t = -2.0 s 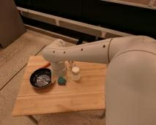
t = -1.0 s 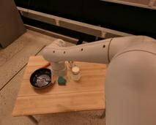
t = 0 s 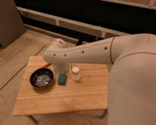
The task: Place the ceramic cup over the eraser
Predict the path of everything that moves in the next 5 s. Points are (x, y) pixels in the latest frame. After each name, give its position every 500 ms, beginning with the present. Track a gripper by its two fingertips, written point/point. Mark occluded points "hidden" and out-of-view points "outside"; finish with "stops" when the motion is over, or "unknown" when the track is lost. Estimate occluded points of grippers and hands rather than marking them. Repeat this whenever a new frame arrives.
robot's right gripper: (57, 77)/(72, 76) (58, 75)/(73, 74) (63, 73)/(78, 72) (67, 70)/(81, 71) (71, 69)/(84, 70) (71, 70)/(84, 70) (72, 69)/(85, 70) (72, 69)/(84, 70) (71, 70)/(83, 71) (71, 72)/(80, 72) (75, 70)/(76, 70)

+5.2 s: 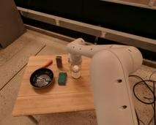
white ceramic cup: (76, 72) (74, 67) (70, 61) (69, 58) (65, 55) (60, 52) (60, 50) (65, 49) (63, 50) (61, 50) (59, 49)
robot's right gripper: (75, 69)/(76, 69) (74, 63)/(75, 63) (70, 56)/(71, 56) (69, 54)/(70, 54) (64, 48)/(65, 48) (59, 46)/(60, 46) (64, 48)/(65, 48) (65, 48)/(66, 48) (63, 49)/(64, 49) (61, 49)/(62, 49) (60, 47)/(60, 47)

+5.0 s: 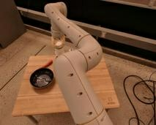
white ceramic cup: (59, 49) (59, 51) (59, 52) (58, 52) (58, 51) (58, 51) (58, 51) (58, 52) (58, 53) (59, 54) (59, 55)
robot's right gripper: (60, 47)/(60, 47) (59, 50)/(60, 49) (59, 50)/(60, 50) (59, 50)/(60, 50) (59, 50)/(59, 49) (58, 50)/(59, 49) (58, 50)/(59, 49) (57, 50)/(58, 50) (59, 51)/(60, 50) (59, 52)/(60, 51) (59, 54)/(60, 53)

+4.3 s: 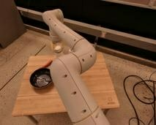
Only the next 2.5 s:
white ceramic cup: (58, 53) (59, 54) (60, 56) (59, 57) (59, 58) (58, 59)
robot's right gripper: (59, 51)/(60, 51) (59, 53)/(60, 52) (60, 54)/(61, 54) (59, 56)/(60, 56) stops

